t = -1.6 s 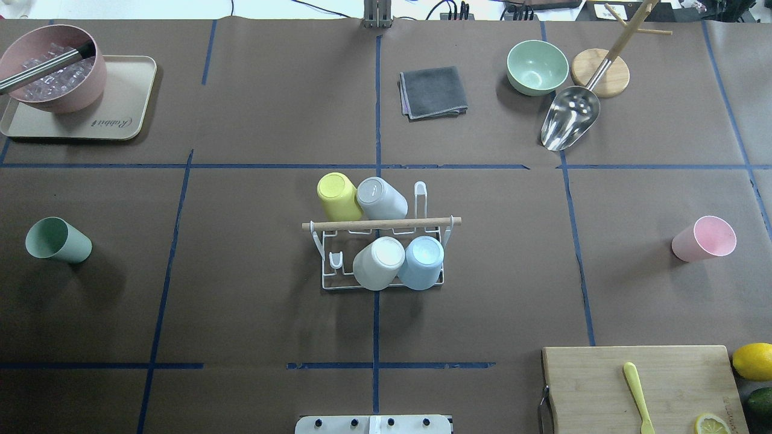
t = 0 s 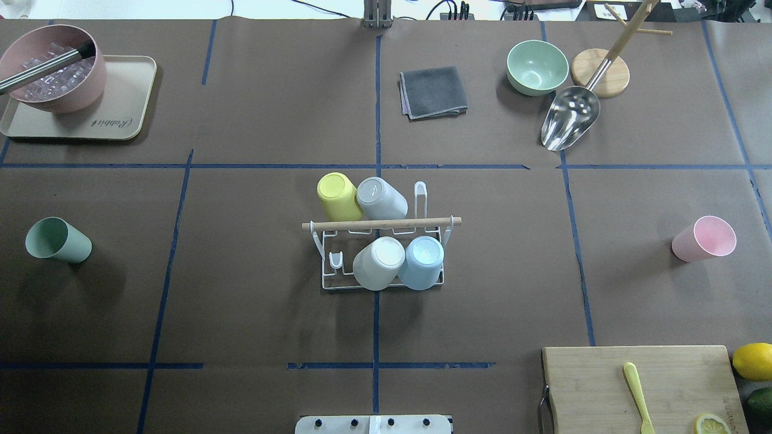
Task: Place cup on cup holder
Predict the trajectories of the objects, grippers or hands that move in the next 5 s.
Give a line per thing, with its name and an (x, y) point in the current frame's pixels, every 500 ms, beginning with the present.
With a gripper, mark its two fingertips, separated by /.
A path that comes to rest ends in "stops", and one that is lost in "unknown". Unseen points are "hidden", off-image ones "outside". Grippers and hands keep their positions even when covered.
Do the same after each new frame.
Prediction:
robot's left gripper: outside outside outside outside (10, 143)/(52, 166) (40, 184)/(79, 203) (55, 207)/(93, 225) (49, 216)/(88, 233) (41, 222)/(82, 238) (41, 228)/(81, 244) (47, 241)/(87, 258)
robot's right gripper: outside outside outside outside outside outside outside (756, 184)/outside (687, 203)/(725, 178) (665, 224)/(693, 193) (665, 236)/(689, 203)

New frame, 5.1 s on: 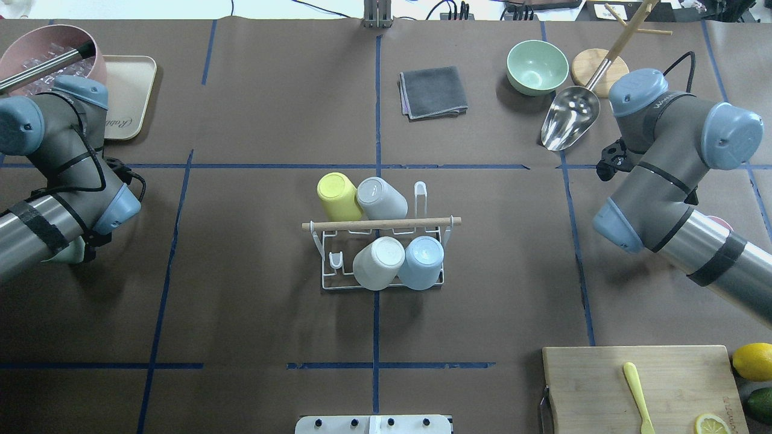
green cup: (57, 242) (54, 248) (51, 253) (34, 237) (42, 195) (94, 140) (157, 98) (214, 81) (239, 92) (249, 134) (257, 186)
pink cup: (703, 239) (703, 239) (703, 239) (703, 239) (704, 239) (707, 238) (699, 226) (675, 197) (601, 176) (536, 152) (493, 124)
robot's left gripper: (47, 243)/(87, 260) (44, 250)/(84, 267) (44, 257)/(75, 269) (33, 242)/(62, 254) (44, 195)/(71, 209) (101, 135)/(124, 153) (166, 80)/(189, 101) (223, 65)/(241, 94) (250, 79)/(271, 116) (266, 114)/(294, 156) (268, 153)/(295, 199)
robot's right gripper: (667, 238)/(690, 204) (677, 247)/(695, 210) (687, 252)/(700, 214) (694, 256)/(708, 219) (701, 260)/(716, 223) (699, 259)/(714, 222) (703, 252)/(715, 223) (684, 217)/(696, 187) (598, 194)/(609, 166) (531, 168)/(541, 143) (488, 139)/(498, 113)

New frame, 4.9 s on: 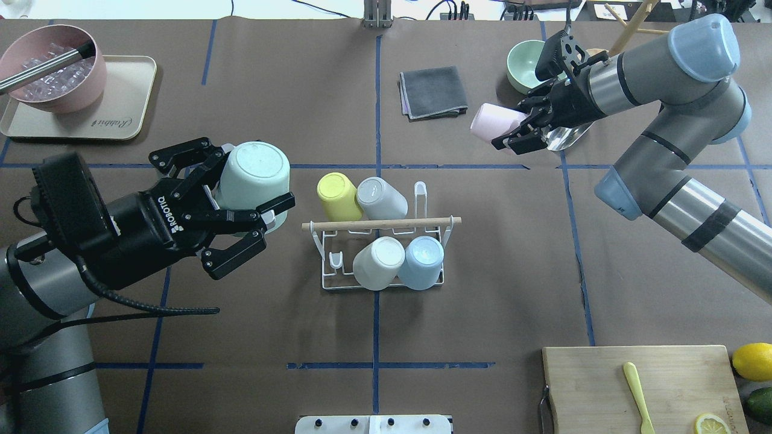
green cup: (253, 184) (279, 198) (304, 212) (320, 226) (327, 234) (329, 240) (328, 243) (327, 248) (332, 262) stops
pink cup: (497, 124) (468, 123) (440, 123) (431, 147) (424, 158) (419, 164) (416, 168) (416, 171) (419, 181) (422, 197) (423, 198)
robot's left gripper: (268, 150)/(295, 195) (298, 171)/(321, 214) (317, 184)/(339, 226) (331, 202)/(350, 240) (337, 207)/(357, 244) (340, 217)/(359, 254) (338, 220)/(357, 256) (331, 213)/(355, 258) (321, 194)/(349, 245) (302, 133)/(337, 184) (280, 79)/(315, 132)
robot's right gripper: (493, 143)/(503, 117) (448, 128)/(461, 101) (426, 145)/(441, 117) (416, 167)/(431, 140) (409, 180)/(423, 152) (407, 181)/(421, 154) (403, 188)/(417, 161) (402, 191)/(417, 164) (404, 192)/(418, 165) (405, 199)/(424, 162) (405, 185)/(425, 149)

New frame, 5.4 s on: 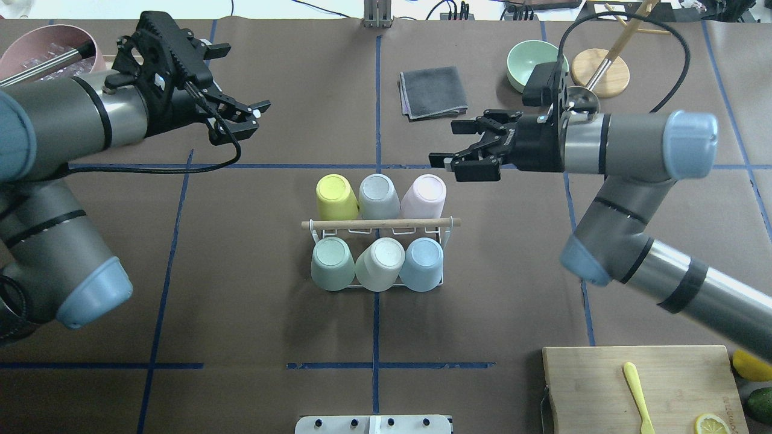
robot's left gripper: (230, 53)/(266, 105) (138, 66)/(176, 107) outside/(46, 91) outside outside outside outside outside outside stops
robot's right gripper: (433, 157)/(453, 127) (590, 73)/(612, 66) (732, 105)/(758, 111) outside outside outside outside outside outside outside outside

